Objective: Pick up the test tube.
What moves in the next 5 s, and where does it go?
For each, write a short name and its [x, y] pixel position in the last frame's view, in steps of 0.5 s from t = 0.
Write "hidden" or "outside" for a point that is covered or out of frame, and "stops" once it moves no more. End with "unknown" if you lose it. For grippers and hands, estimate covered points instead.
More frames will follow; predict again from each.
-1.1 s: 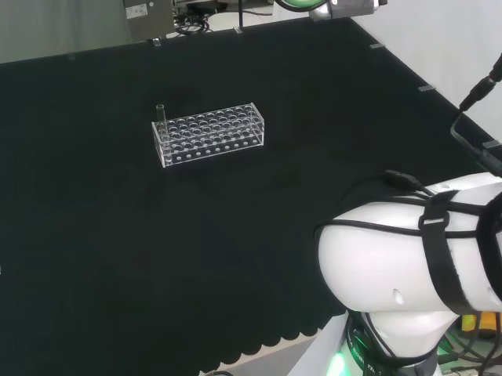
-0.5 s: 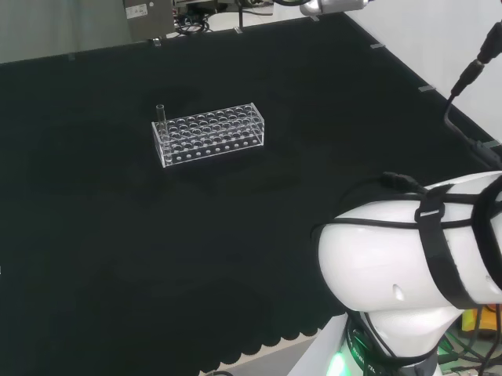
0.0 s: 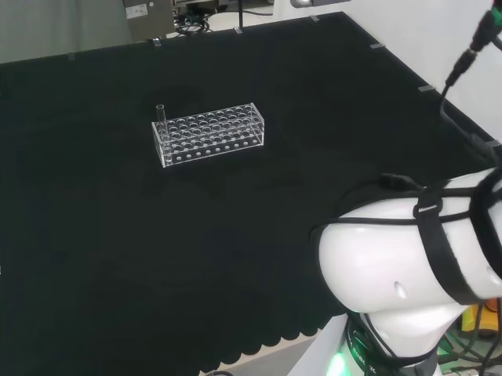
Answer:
robot's hand: outside outside outside [176, 21] [166, 43] [161, 68] [155, 90] [152, 105] [153, 112] [155, 116] [156, 116]

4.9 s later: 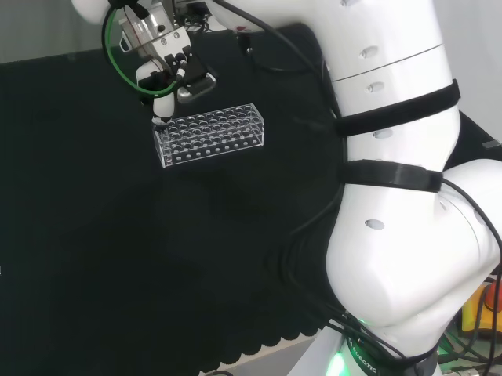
clear glass test tube: [163, 130] [163, 130] [163, 130] [163, 130] [163, 130] [163, 130] [163, 130] [162, 128] [163, 123] [164, 106] [165, 87]
robot's hand: [155, 116] [164, 112] [161, 111] [159, 114] [158, 117] [156, 116] [149, 117] [156, 111] [159, 103] [159, 86] [161, 66]

